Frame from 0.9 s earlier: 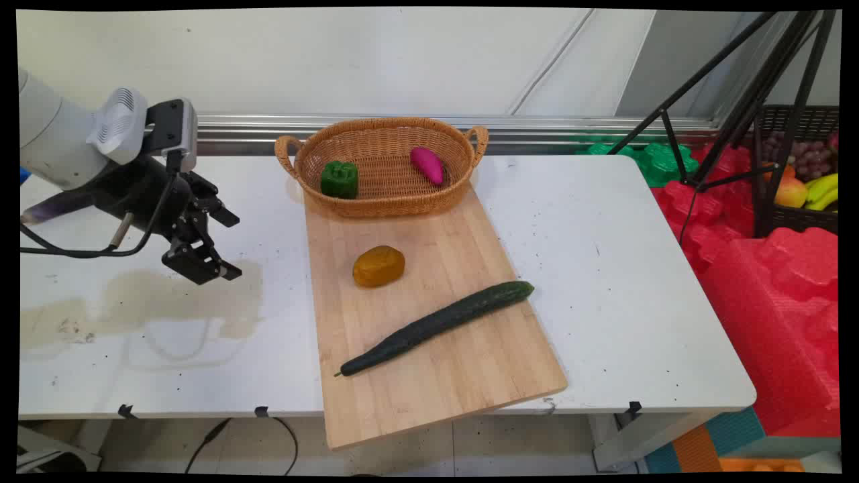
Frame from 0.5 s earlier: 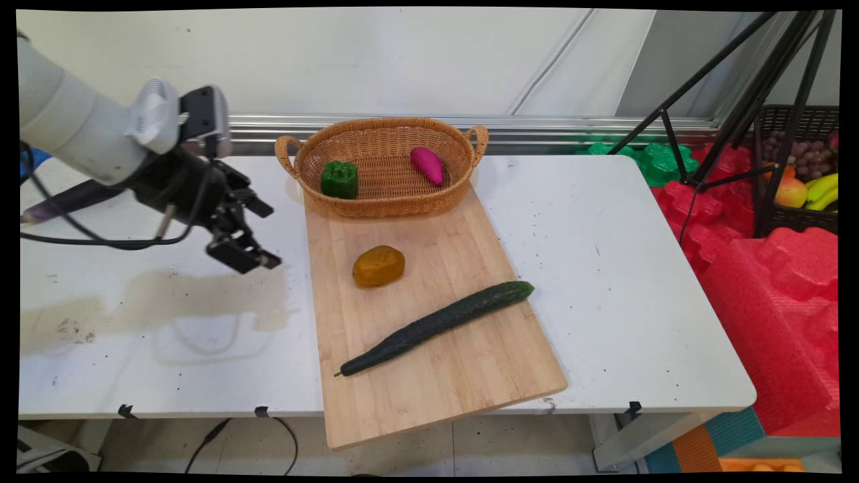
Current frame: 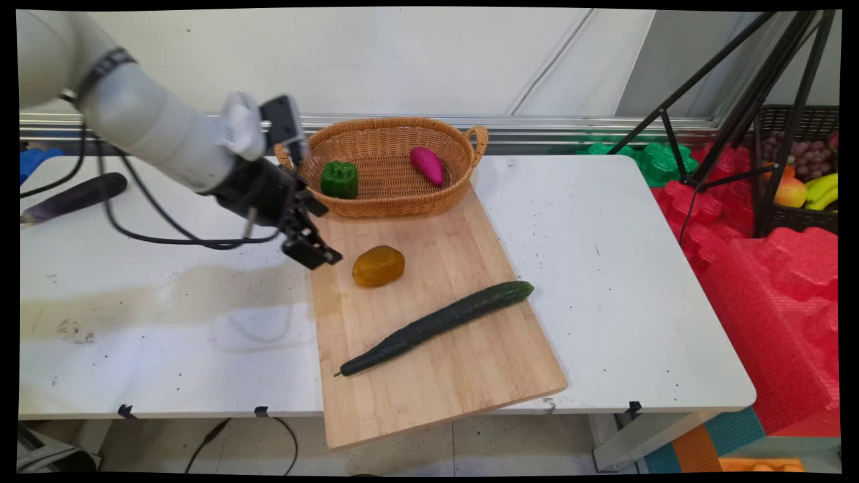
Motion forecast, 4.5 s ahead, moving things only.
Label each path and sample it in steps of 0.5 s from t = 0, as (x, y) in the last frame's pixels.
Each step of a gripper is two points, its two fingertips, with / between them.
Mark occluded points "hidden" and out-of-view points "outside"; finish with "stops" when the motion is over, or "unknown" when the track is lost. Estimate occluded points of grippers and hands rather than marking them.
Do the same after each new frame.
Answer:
yellow-brown potato: (378, 266) (378, 266) (379, 266) (383, 263) (396, 233) (423, 163) (431, 135) (435, 123) (428, 146) (431, 168)
black two-finger gripper: (340, 258)/(326, 211) (370, 270)/(357, 226) (382, 280)/(371, 243) (384, 277)/(376, 249) (399, 248)/(389, 221) (425, 180)/(414, 153) (436, 150)/(424, 124) (442, 138)/(430, 111) (438, 160)/(424, 134) (440, 177)/(428, 153)

